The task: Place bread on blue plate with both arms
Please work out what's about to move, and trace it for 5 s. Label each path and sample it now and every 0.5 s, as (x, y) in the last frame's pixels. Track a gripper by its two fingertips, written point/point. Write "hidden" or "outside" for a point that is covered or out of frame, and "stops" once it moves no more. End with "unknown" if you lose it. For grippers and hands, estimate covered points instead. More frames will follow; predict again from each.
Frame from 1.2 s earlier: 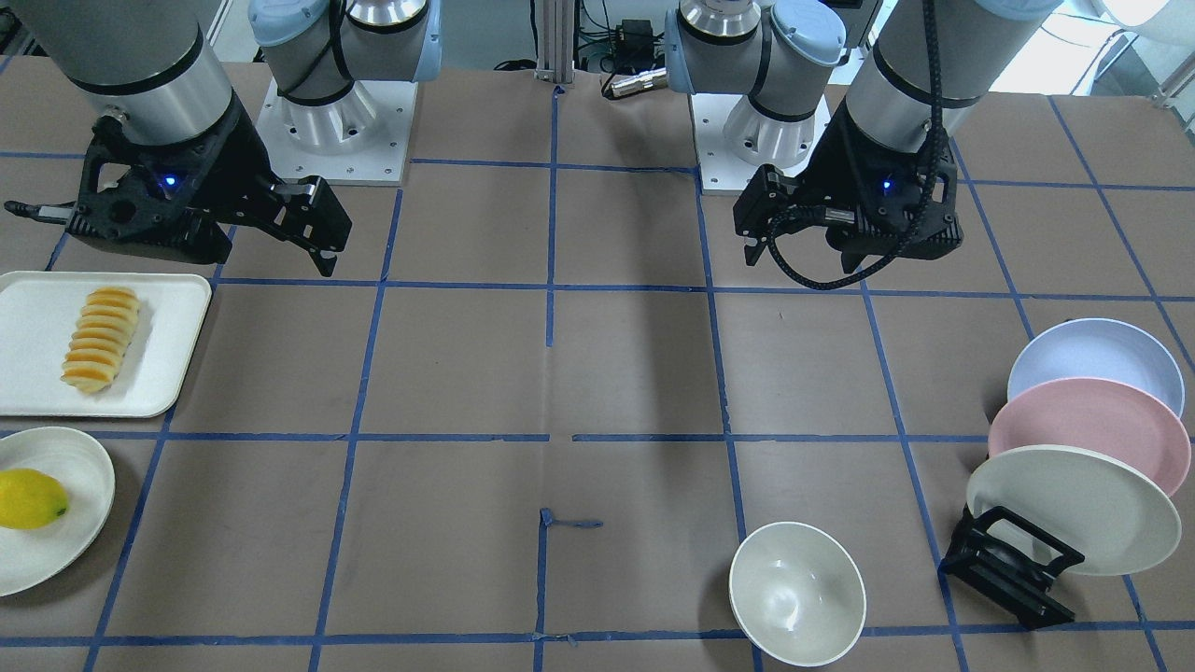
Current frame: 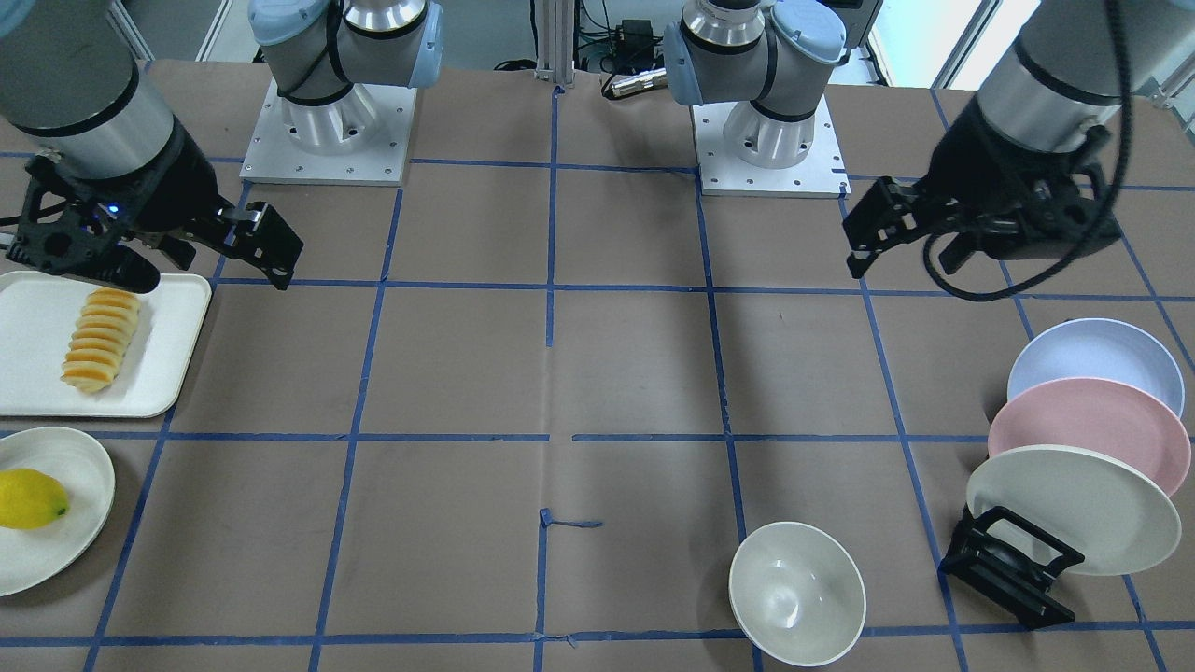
ridged yellow bread: (101, 338) (101, 338) (101, 338) (101, 338) (101, 338) (101, 338) (102, 337) (105, 336) (97, 332) (82, 325) (72, 319)
blue plate: (1096, 375) (1096, 375) (1096, 375) (1096, 375) (1095, 369) (1095, 362) (1082, 332) (1056, 280) (971, 263) (842, 272) (715, 287)
robot's left gripper: (940, 268)/(856, 271) (1115, 266)/(1059, 291) outside/(1159, 301) outside/(1155, 333) (1167, 320)/(1136, 345) (1141, 332)/(1141, 332) (1158, 319)/(1158, 319) (1142, 247)/(1142, 247) (1054, 201)/(1054, 201) (946, 195)/(946, 195) (788, 271)/(788, 271)
robot's right gripper: (283, 281)/(193, 262) (154, 286)/(68, 265) (96, 310)/(16, 298) (108, 318)/(35, 310) (110, 335)/(42, 327) (124, 343)/(61, 332) (133, 346)/(72, 336) (132, 346)/(86, 339) (103, 335)/(85, 332) (92, 327)/(79, 325) (75, 324)/(66, 323)

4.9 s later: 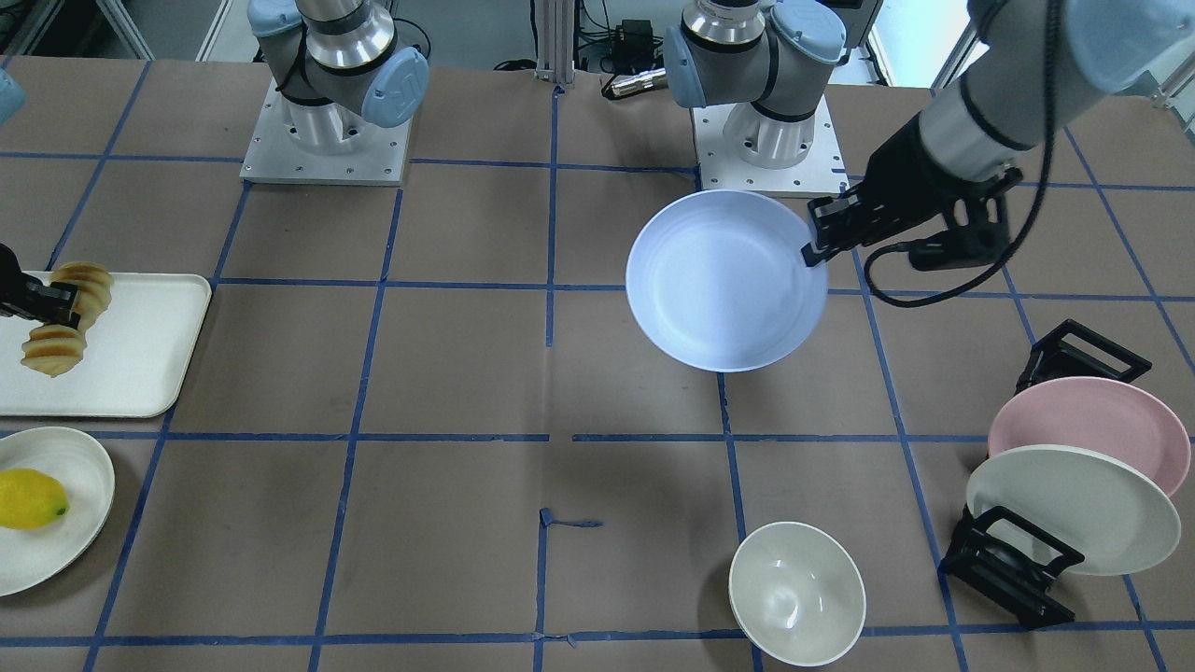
ridged yellow bread: (67, 319) (111, 321) (220, 327) (344, 343) (445, 365) (504, 383) (536, 400) (564, 414) stops
blue plate: (726, 280) (614, 349) (561, 394) (552, 410) stops
robot's left gripper: (808, 260)/(808, 260) (670, 348)/(670, 348) (632, 401)/(632, 401) (624, 421)/(608, 415) (673, 413)/(611, 394) (750, 315)/(674, 304) (780, 259)/(695, 248) (782, 258)/(695, 247) (791, 277)/(701, 272) stops
robot's right gripper: (75, 323)/(67, 323) (102, 324)/(92, 324) (221, 332)/(212, 331) (352, 334)/(343, 333) (449, 352)/(440, 352) (526, 388)/(518, 387) (554, 411)/(545, 410) (570, 415)/(529, 408) (562, 399)/(495, 385) (414, 340)/(333, 329) (330, 276)/(240, 267)

